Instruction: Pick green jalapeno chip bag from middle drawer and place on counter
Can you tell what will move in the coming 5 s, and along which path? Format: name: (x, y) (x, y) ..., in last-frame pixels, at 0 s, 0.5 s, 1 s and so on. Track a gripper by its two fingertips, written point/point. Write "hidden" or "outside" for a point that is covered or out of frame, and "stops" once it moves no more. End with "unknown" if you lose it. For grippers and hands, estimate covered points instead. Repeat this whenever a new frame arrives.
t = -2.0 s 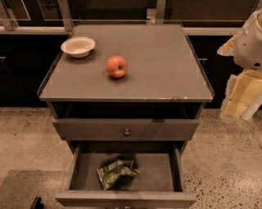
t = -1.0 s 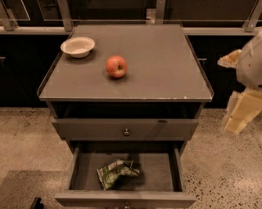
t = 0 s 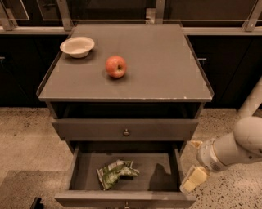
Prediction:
gripper with yellow fingers: (190, 142)/(183, 190) (194, 142)/(183, 190) (185, 146)/(172, 191) (173, 150)/(159, 193) (167, 151)/(151, 191) (162, 152)/(144, 189) (154, 151)/(137, 186) (149, 148)/(131, 180) (146, 147)/(126, 177) (141, 151)/(124, 177) (136, 156)/(125, 170)

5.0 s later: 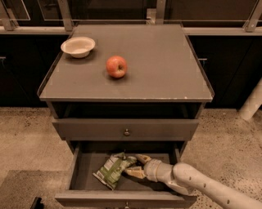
green jalapeno chip bag: (114, 170) (113, 170) (111, 170) (114, 170) (116, 170) (121, 170) (133, 169) (137, 159) (138, 156) (138, 154) (134, 147)
gripper with yellow fingers: (136, 156)/(125, 170) (134, 158)/(127, 167) (132, 160)/(130, 163) (134, 161)/(132, 163) (135, 161)/(133, 164) (139, 162)/(137, 165) (145, 162)/(144, 166) (148, 147)/(146, 151) (149, 142)/(147, 147) (147, 139)/(145, 143) (144, 131)/(141, 136)

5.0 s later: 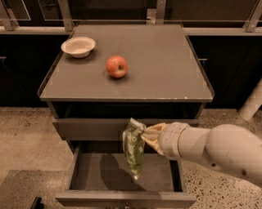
green jalapeno chip bag: (134, 147) (130, 132) (137, 133) (144, 109) (145, 79) (146, 51) (158, 33) (171, 35) (182, 45) (181, 48) (183, 58)
gripper with yellow fingers: (144, 131)/(141, 136) (142, 110)/(139, 117) (150, 110)/(147, 117) (152, 84)/(149, 92) (153, 48)/(150, 57) (156, 18)/(153, 26) (169, 0)/(167, 5) (188, 5)/(185, 10) (198, 16)/(194, 22) (197, 15)/(191, 22) (198, 16)/(189, 25)

